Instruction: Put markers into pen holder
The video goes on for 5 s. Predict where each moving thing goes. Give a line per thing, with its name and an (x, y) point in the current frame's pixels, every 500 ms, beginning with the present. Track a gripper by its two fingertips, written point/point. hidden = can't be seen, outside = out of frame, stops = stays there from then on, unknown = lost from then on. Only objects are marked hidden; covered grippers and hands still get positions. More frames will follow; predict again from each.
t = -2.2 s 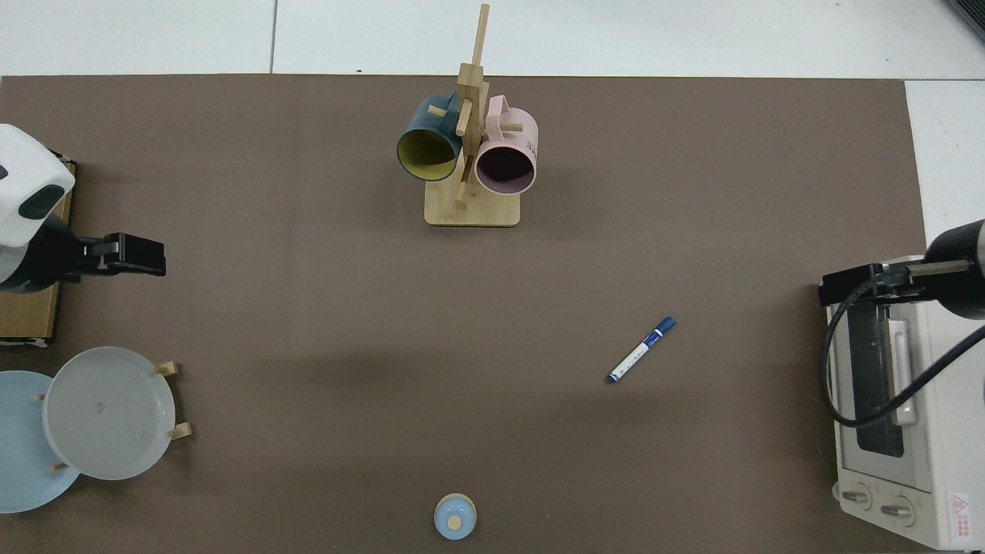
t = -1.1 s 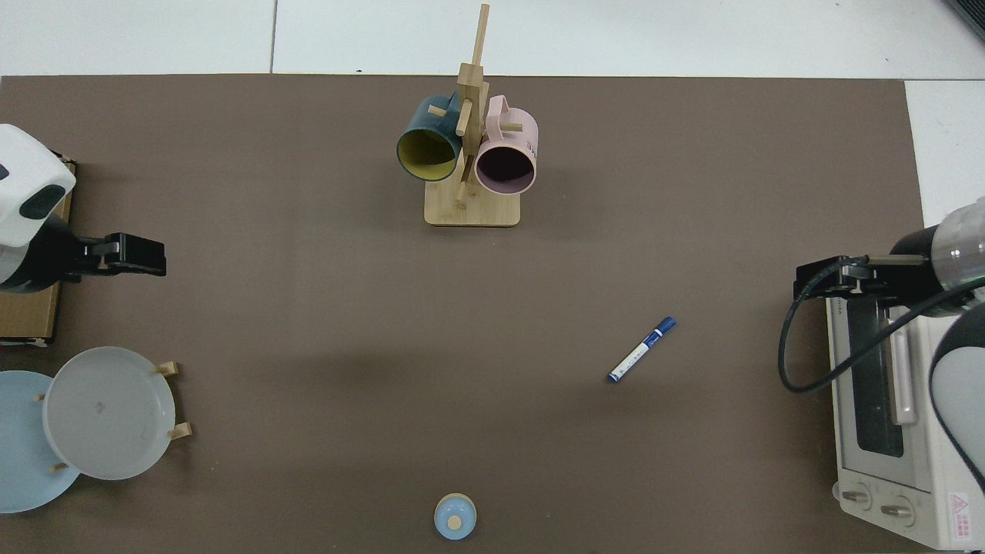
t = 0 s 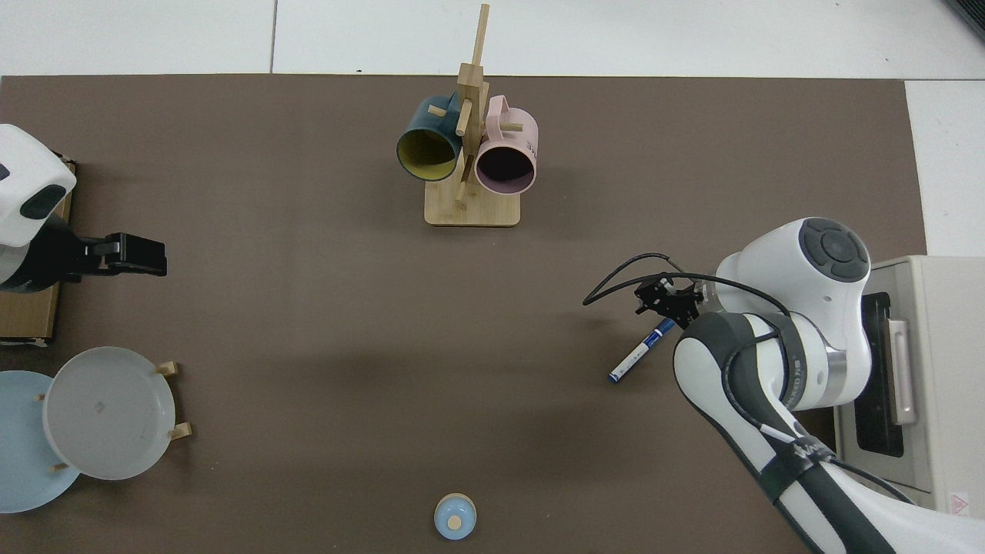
blue and white marker: (642, 349) (642, 349) (643, 352) (640, 352) (613, 335) (525, 296) (414, 294) (355, 310) (345, 317) (342, 318) (325, 318)
robot's left gripper: (161, 267)/(81, 275) (161, 268)/(81, 275) (161, 268)/(81, 275) (164, 270)/(84, 276) (165, 278)/(87, 269) (164, 298)/(108, 248) (222, 317)/(200, 245) (274, 331)/(273, 253) (301, 339)/(304, 265) (323, 335)/(324, 310) (319, 329)/(319, 313)
robot's right gripper: (684, 351)/(641, 311) (682, 362)/(643, 323) (680, 365)/(646, 332) (664, 345)/(657, 339) (636, 324)/(630, 316) (548, 290)/(544, 279) (444, 293)/(441, 281) (383, 314)/(381, 302) (375, 321)/(373, 309) stops

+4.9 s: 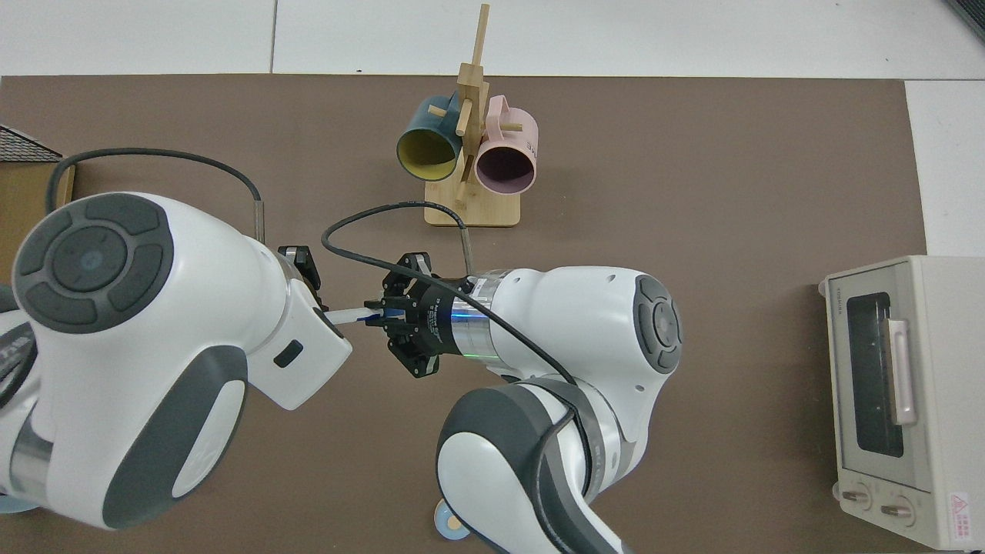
blue and white marker: (339, 317) (272, 322) (126, 323) (23, 308) hidden hidden hidden hidden hidden hidden hidden
robot's left gripper: (320, 330)/(321, 313) (239, 337)/(238, 321) (78, 341)/(78, 325) outside outside outside outside outside outside outside outside
robot's right gripper: (371, 321)/(370, 308) (426, 328)/(405, 270) (631, 308)/(573, 267) (828, 271)/(755, 267) (871, 286)/(797, 291) (878, 287)/(803, 291) (879, 287)/(804, 291) (912, 283)/(829, 292) (917, 294)/(836, 300) stops

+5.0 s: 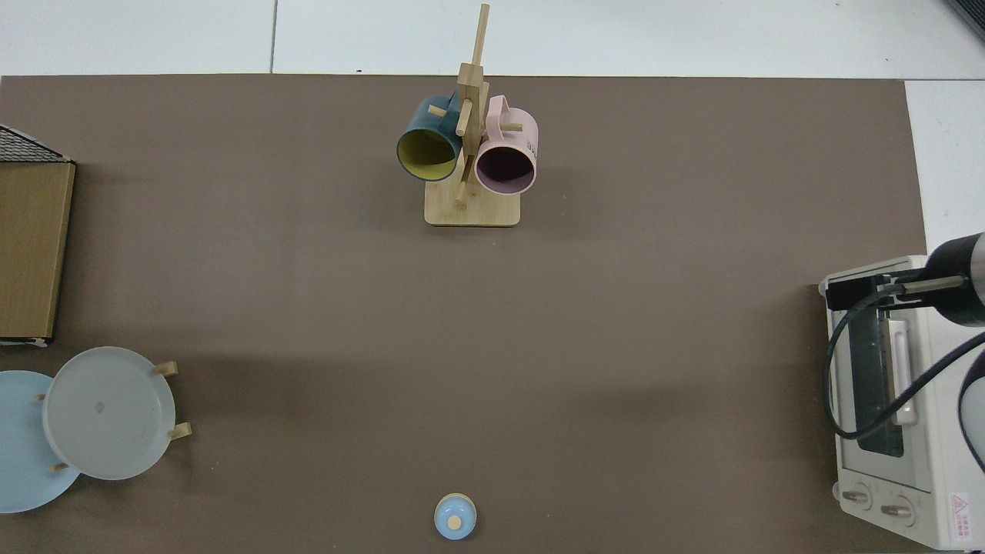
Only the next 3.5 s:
robot's left gripper: outside outside (3, 361)/outside (132, 340)/(61, 316) (195, 309)/(121, 319) (187, 283)/(114, 283) (149, 284)/(71, 280) (136, 304)/(53, 301)

